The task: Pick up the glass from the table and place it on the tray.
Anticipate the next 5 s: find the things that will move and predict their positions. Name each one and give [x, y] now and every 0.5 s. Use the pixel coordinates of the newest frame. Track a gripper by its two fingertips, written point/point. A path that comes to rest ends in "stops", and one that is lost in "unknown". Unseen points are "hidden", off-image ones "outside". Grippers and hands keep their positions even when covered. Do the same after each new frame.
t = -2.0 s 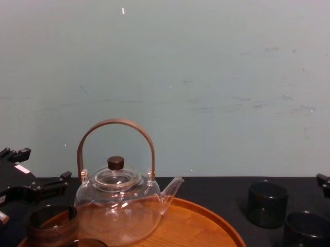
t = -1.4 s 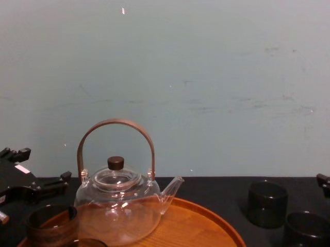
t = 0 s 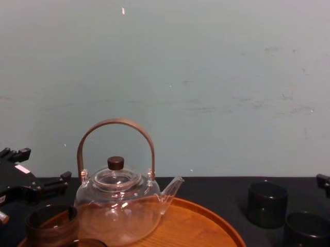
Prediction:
dark tinted glass: [307, 234] [307, 234] [307, 234] [307, 234] [307, 234] [307, 234] [307, 234] [307, 234] [307, 234] [307, 234] [304, 214]
right gripper: [319, 180]/[329, 162] outside outside [325, 246]/[329, 219] [319, 244]/[329, 218] [309, 241]/[327, 217] [299, 237]/[326, 216] [296, 238]/[323, 217] [294, 238]/[320, 218] [292, 238]/[318, 219] [290, 211]/[315, 192]

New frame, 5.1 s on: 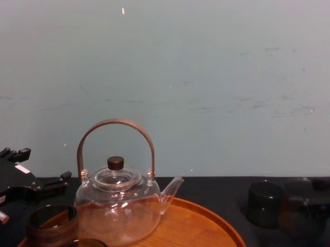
dark tinted glass: [304, 209] [254, 190] [215, 211] [201, 231] [197, 241] [195, 245] stops
right gripper: [289, 204]/[315, 185] [240, 188]/[263, 165] [202, 212]/[224, 184] [187, 237]/[209, 208] [182, 246]/[204, 226] [179, 246]/[202, 235] [179, 246]/[203, 234] [185, 246]/[209, 232] [213, 246]/[233, 222] [241, 246]/[257, 212] [275, 225]/[299, 200]

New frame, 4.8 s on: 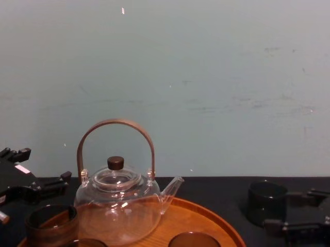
dark tinted glass: [268, 204] [268, 204] [268, 204] [268, 204] [267, 204] [266, 204] [265, 204] [264, 203] [267, 202] [273, 189] [251, 186]
right gripper: [266, 227]/[287, 199] [288, 221]/[317, 201] [284, 217]/[315, 200] [272, 214]/[301, 198] [258, 212]/[288, 195] [249, 211]/[279, 194] [249, 210]/[277, 194] [249, 209]/[277, 194] [253, 207]/[280, 192] [260, 197]/[287, 179] [241, 195]/[263, 171]

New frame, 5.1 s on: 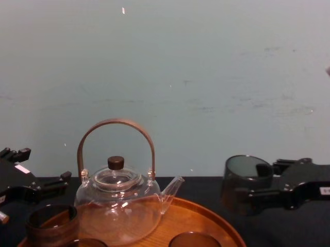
dark tinted glass: [247, 185] [223, 187] [205, 196] [200, 203] [202, 211] [204, 216] [202, 221] stops
right gripper: [237, 195]/[258, 170] [213, 198]/[233, 172] [196, 207]/[214, 179] [191, 215]/[210, 188] [194, 223]/[212, 197] [195, 227]/[214, 201] [195, 228]/[216, 199] [195, 228]/[216, 199] [204, 223]/[225, 195] [239, 207]/[258, 179] [277, 181]/[306, 164]

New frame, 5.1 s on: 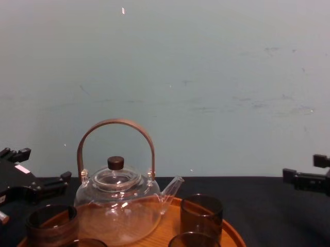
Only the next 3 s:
right gripper: [284, 175]/[315, 161] [293, 193]/[326, 178] [297, 200]/[329, 185] stops

